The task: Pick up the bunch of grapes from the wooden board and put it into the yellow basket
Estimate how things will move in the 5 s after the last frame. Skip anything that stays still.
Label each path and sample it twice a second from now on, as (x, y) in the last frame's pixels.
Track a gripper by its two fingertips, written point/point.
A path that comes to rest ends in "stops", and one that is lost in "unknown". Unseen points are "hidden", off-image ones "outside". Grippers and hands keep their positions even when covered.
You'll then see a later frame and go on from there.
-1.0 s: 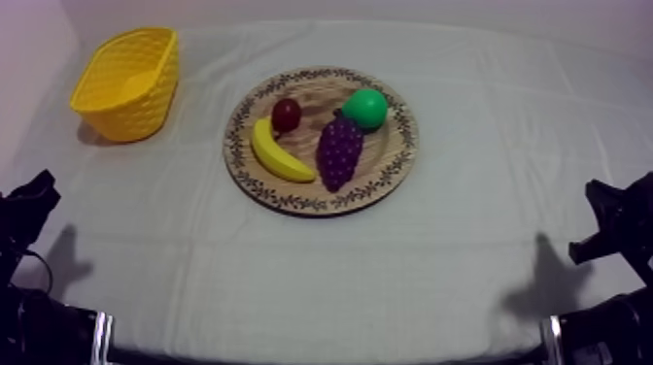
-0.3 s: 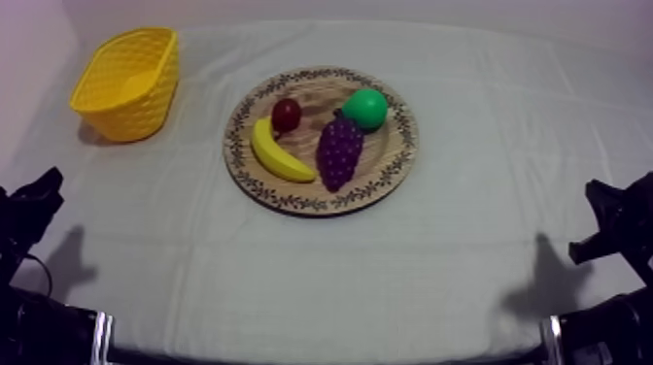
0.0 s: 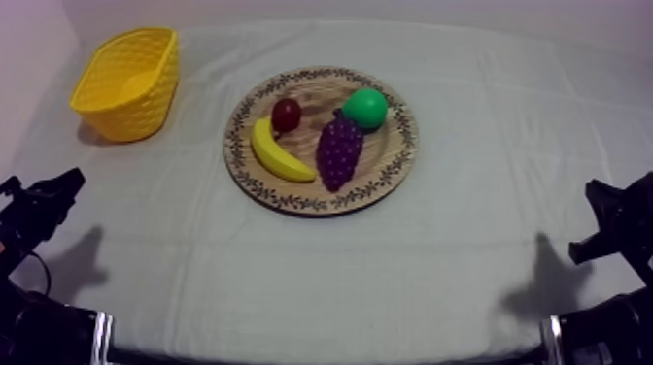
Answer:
purple grape bunch: (340, 151) (340, 151) (340, 151) (340, 151) (340, 151) (340, 151) (340, 151) (339, 152) (338, 153) (338, 137) (298, 103)
robot's left gripper: (81, 183)/(81, 183) (108, 163)/(108, 163) (174, 121)/(174, 121) (273, 104)/(273, 104) (309, 99)/(335, 104) (294, 104)/(371, 122) (301, 131)/(371, 151) (306, 140)/(369, 158) (315, 141)/(360, 154) (316, 130)/(362, 146) (300, 67)/(356, 81)

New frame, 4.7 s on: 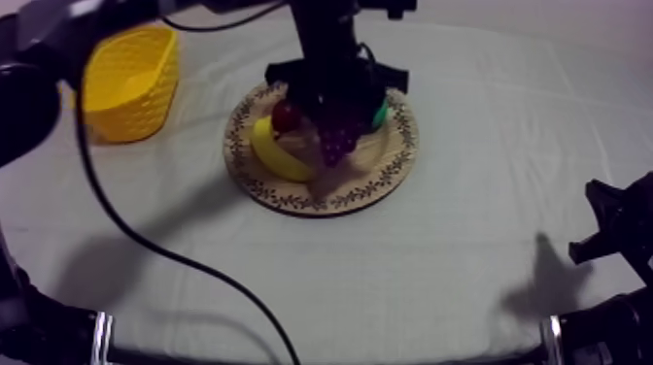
purple grape bunch: (339, 125) (270, 87) (201, 49) (137, 24) (99, 35) (119, 64) (132, 78) stops
robot's left gripper: (313, 108)/(363, 124) (273, 53)/(327, 65) (189, 26)/(236, 30) (112, 20)/(153, 17) (79, 34)/(117, 28) (100, 61)/(136, 55) (91, 72)/(142, 62) (73, 63)/(126, 50) (60, 78)/(100, 74) (67, 142)/(85, 143) (76, 199)/(78, 199)

